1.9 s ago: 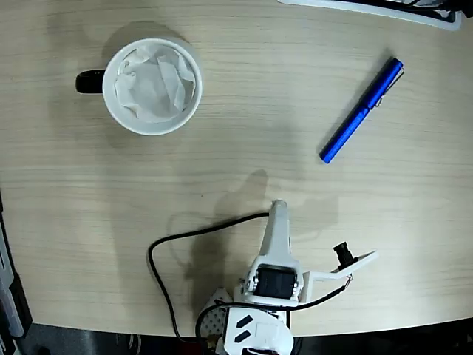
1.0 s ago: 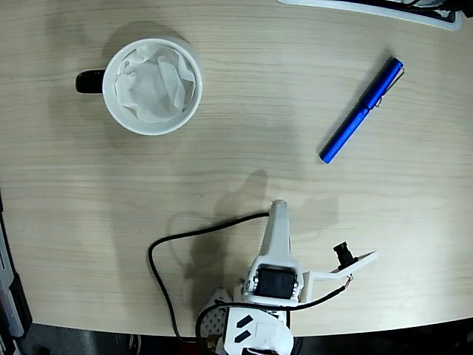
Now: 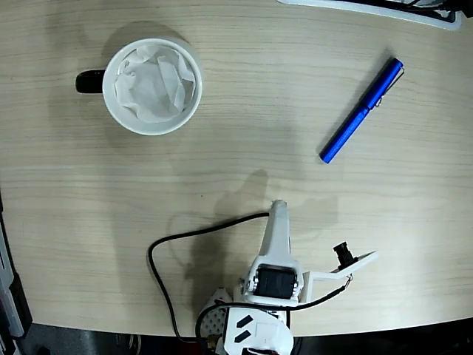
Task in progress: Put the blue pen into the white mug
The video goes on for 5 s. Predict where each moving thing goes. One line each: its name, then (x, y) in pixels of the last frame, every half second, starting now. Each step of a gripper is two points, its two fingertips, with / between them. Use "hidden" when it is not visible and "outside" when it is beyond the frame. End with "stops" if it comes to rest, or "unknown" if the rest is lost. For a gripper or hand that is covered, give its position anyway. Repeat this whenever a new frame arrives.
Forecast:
white robot gripper: (279, 202)/(279, 200) (279, 202)/(279, 200) (279, 202)/(279, 200) (279, 202)/(279, 200) (279, 202)/(279, 200) (279, 202)/(279, 200) (279, 202)/(279, 200) (279, 202)/(279, 200) (279, 201)/(279, 200) (279, 201)/(279, 199) (289, 205)/(289, 203)

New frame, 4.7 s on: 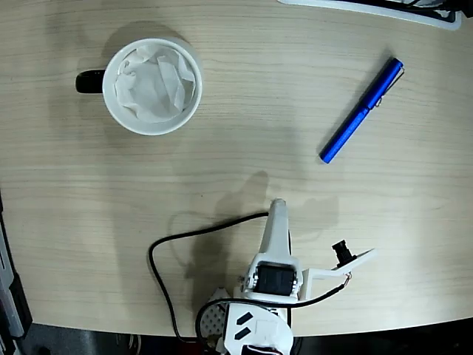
white robot gripper: (279, 200)/(279, 199) (295, 208)/(294, 206) (311, 215)/(310, 212) (327, 193)/(326, 192) (341, 152)/(342, 154) (356, 112)/(359, 116) (368, 90)/(383, 104) (378, 75)/(408, 99) (373, 84)/(397, 103) (368, 92)/(387, 107) (372, 89)/(386, 101)

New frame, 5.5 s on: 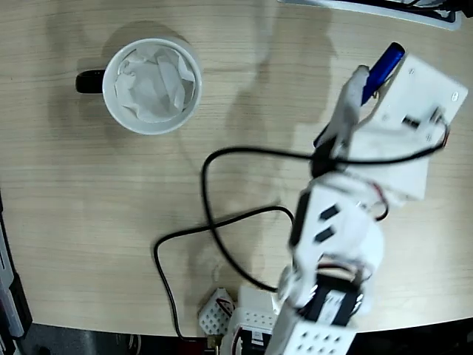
blue pen: (359, 95) (269, 111) (170, 105) (129, 77) (125, 60) stops
white robot gripper: (362, 69)/(382, 92) (251, 102)/(287, 111) (151, 106)/(186, 93) (103, 97)/(144, 76) (157, 126)/(194, 111) (296, 185)/(295, 183) (284, 197)/(284, 197) (273, 209)/(273, 210) (264, 219)/(264, 221) stops

